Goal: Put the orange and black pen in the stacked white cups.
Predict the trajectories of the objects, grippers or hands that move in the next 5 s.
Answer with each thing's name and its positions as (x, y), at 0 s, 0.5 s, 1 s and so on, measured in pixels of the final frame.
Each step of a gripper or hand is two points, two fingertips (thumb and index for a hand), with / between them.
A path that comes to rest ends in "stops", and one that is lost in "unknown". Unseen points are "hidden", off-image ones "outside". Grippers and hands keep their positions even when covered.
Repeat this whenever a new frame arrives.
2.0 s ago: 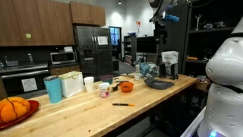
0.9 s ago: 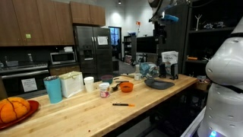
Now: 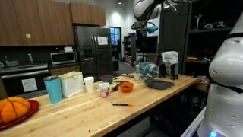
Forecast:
gripper: (145, 50)/(141, 53) (139, 57)/(135, 61) (137, 63)/(133, 67) (137, 69)/(135, 74) (134, 76)/(133, 82) (130, 83)/(131, 88) (131, 83)/(132, 88) (126, 85)/(128, 90) (122, 94)/(123, 101) (123, 98)/(123, 105) (128, 101)/(127, 109)

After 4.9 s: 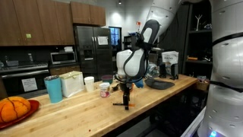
orange and black pen: (124, 105) (124, 105) (124, 104) (124, 105) (129, 109) (133, 109) (133, 100) (134, 90) (134, 80) (133, 72) (133, 71)
human hand (striped sleeve) on the left: outside outside outside (108, 59)/(110, 61) (100, 67)/(101, 69) (94, 75)/(96, 77) (62, 75)/(60, 76) outside outside outside outside
human hand (striped sleeve) on the right: outside outside outside outside outside outside (95, 80)/(97, 81) (64, 80)/(64, 83) outside outside outside
gripper: (128, 101)/(127, 109) (129, 104)/(128, 110) (129, 105)/(129, 107) (129, 106)/(129, 106) (135, 110)/(135, 111) (140, 109)/(141, 110) (139, 99)/(140, 100) (137, 90)/(138, 90) (139, 77)/(140, 78) (135, 66)/(136, 67) (135, 66)/(136, 67)

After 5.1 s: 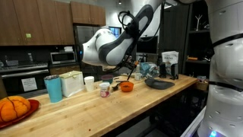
orange and black pen: (133, 71) (131, 69) (121, 54) (109, 51) (102, 53) (96, 57) (92, 62) (92, 68) (92, 74) (92, 76) (92, 78)
gripper: (135, 66)/(136, 67) (135, 66)/(136, 67) (124, 52)/(125, 53) (111, 48)/(112, 48) (104, 49)/(105, 49) (100, 51)/(101, 51) (95, 55)/(96, 55) (93, 58)/(95, 59) (93, 62)/(94, 62) (91, 65)/(93, 65) (91, 65)/(92, 66)

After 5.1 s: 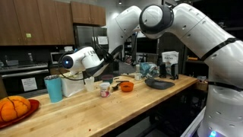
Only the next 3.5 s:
gripper: (91, 66)/(93, 66) (91, 65)/(94, 66) (89, 64)/(97, 66) (83, 51)/(93, 53) (90, 44)/(99, 48) (88, 40)/(96, 46) (94, 41)/(99, 47) (119, 64)/(123, 68)

